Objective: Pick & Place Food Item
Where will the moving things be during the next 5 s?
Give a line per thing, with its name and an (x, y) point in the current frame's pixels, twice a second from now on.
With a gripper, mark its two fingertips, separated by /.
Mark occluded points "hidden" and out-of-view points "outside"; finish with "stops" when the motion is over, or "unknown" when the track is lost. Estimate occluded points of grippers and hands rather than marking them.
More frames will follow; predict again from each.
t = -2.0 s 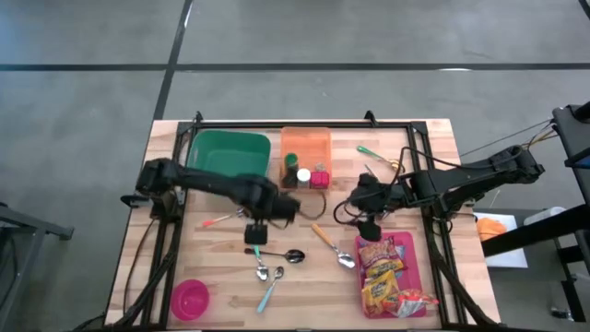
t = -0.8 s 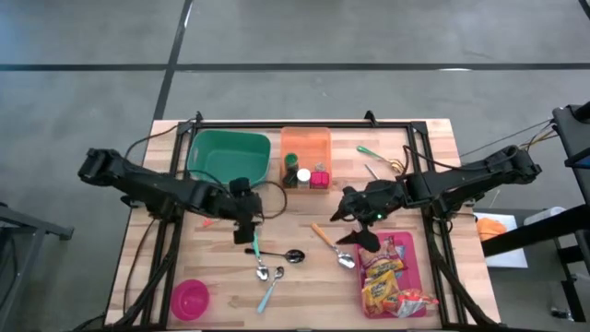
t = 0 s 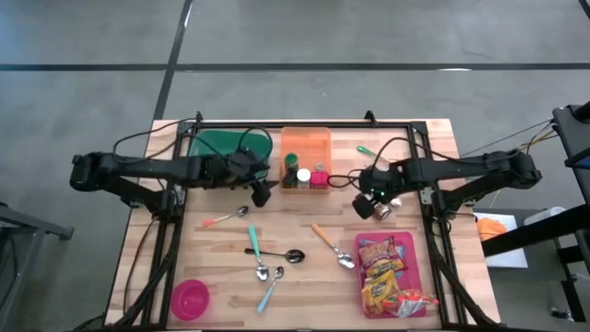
small red-brown snack packet: (381, 210) (381, 210) (381, 210) (381, 210) (381, 210) hidden (348, 216) (340, 213) (330, 210) (321, 207) (317, 206)
robot's left gripper: (270, 168)/(278, 182) (272, 162)/(280, 177) (270, 155)/(278, 170) (270, 154)/(278, 169) (270, 154)/(278, 169) (270, 154)/(277, 169) (275, 151)/(281, 169) (281, 154)/(285, 173) (294, 156)/(294, 178) (296, 151)/(295, 174) (301, 168)/(295, 190)
robot's right gripper: (358, 208)/(373, 197) (371, 218)/(385, 206) (375, 221)/(387, 207) (377, 217)/(380, 212) (377, 216)/(379, 213) (367, 220)/(369, 218) (353, 224)/(353, 221) (348, 224)/(348, 221) (341, 224)/(339, 221) (335, 222)/(333, 221) (332, 221)/(330, 220)

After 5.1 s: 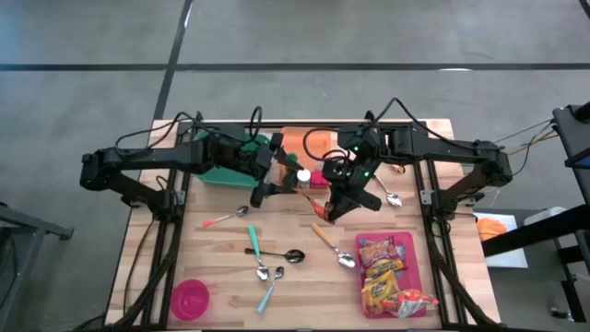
small red-brown snack packet: (316, 206) (312, 202) (300, 205) (292, 203) (287, 174) (288, 151) (300, 148) (304, 149) hidden hidden hidden
robot's left gripper: (304, 170)/(297, 192) (313, 187)/(304, 208) (304, 210)/(304, 211) (294, 214)/(294, 214) (289, 172)/(289, 172) (284, 150)/(285, 150) (301, 145)/(301, 146) (303, 148)/(303, 148) (304, 153)/(304, 153) (304, 161)/(304, 162) (302, 164)/(302, 165)
robot's right gripper: (329, 220)/(327, 218) (322, 215)/(321, 213) (314, 217)/(312, 214) (310, 218)/(307, 211) (317, 225)/(311, 212) (333, 223)/(329, 206) (337, 212)/(337, 192) (342, 202)/(339, 183) (351, 207)/(346, 188) (351, 212)/(347, 193) (351, 212)/(347, 194)

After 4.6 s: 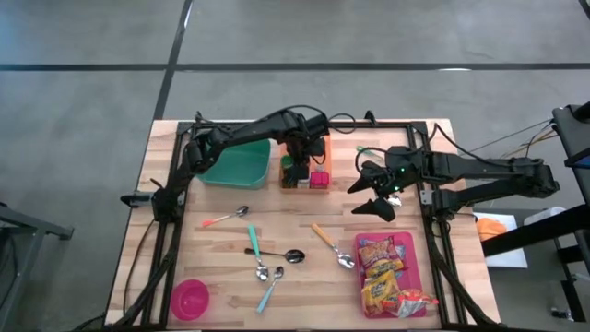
robot's left gripper: (304, 161)/(304, 162) (302, 164)/(302, 165) (297, 170)/(297, 171) (297, 170)/(297, 171) (296, 168)/(295, 173) (295, 167)/(294, 175) (294, 166)/(293, 174) (292, 167)/(291, 175) (291, 166)/(291, 174) (292, 163)/(291, 171) (290, 160)/(290, 169)

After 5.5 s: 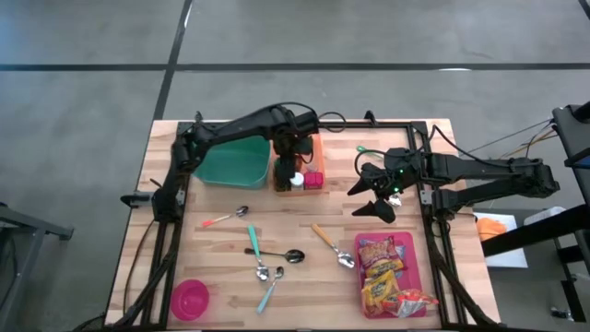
small coral-handled spoon: (226, 217) (226, 217) (226, 217) (226, 217) (226, 217) (226, 217) (226, 217) (226, 217) (230, 219) (232, 214) (232, 199)
robot's left gripper: (289, 155)/(289, 164) (278, 156)/(278, 165) (258, 186)/(259, 195) (227, 201)/(231, 209) (225, 206)/(229, 214) (227, 210)/(231, 218) (227, 211)/(231, 218) (228, 212)/(232, 219) (232, 217)/(232, 217) (240, 214)/(240, 214) (236, 190)/(236, 190)

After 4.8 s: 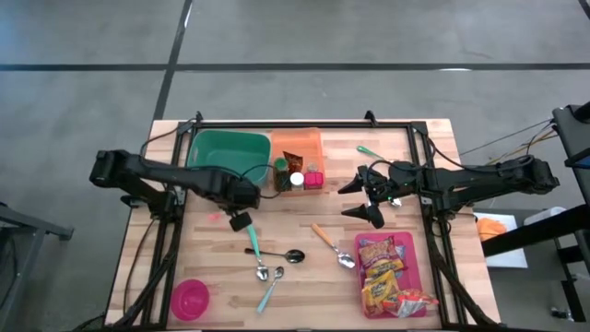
small coral-handled spoon: (232, 208) (231, 184) (231, 170) (234, 176) (236, 183) (235, 184) (236, 184) (236, 184) (236, 184) hidden hidden
robot's left gripper: (236, 205)/(236, 205) (237, 172)/(237, 172) (237, 158)/(237, 158) (240, 179)/(240, 179) (241, 183)/(241, 183) (240, 185)/(240, 185) (241, 180)/(241, 184) (240, 172)/(243, 184) (250, 166)/(258, 176) (268, 174)/(275, 186) (262, 175)/(270, 187)
robot's right gripper: (341, 213)/(338, 194) (341, 213)/(338, 194) (341, 213)/(338, 194) (341, 213)/(338, 194) (341, 212)/(337, 193) (341, 212)/(337, 193) (341, 212)/(337, 193) (340, 210)/(337, 191) (348, 179)/(359, 166) (363, 170)/(376, 157) (371, 165)/(384, 154)

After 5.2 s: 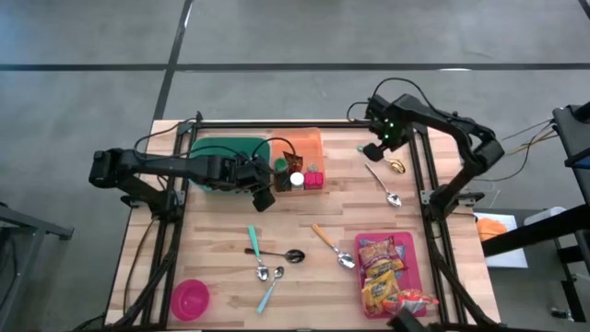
robot's right gripper: (374, 162)/(388, 153) (376, 169)/(391, 160) (378, 168)/(394, 162) (379, 172)/(395, 164) (359, 158)/(375, 150) (377, 155)/(394, 147) (374, 166)/(390, 160) (372, 168)/(388, 162) (369, 169)/(386, 164) (376, 163)/(394, 160) (374, 166)/(392, 164)

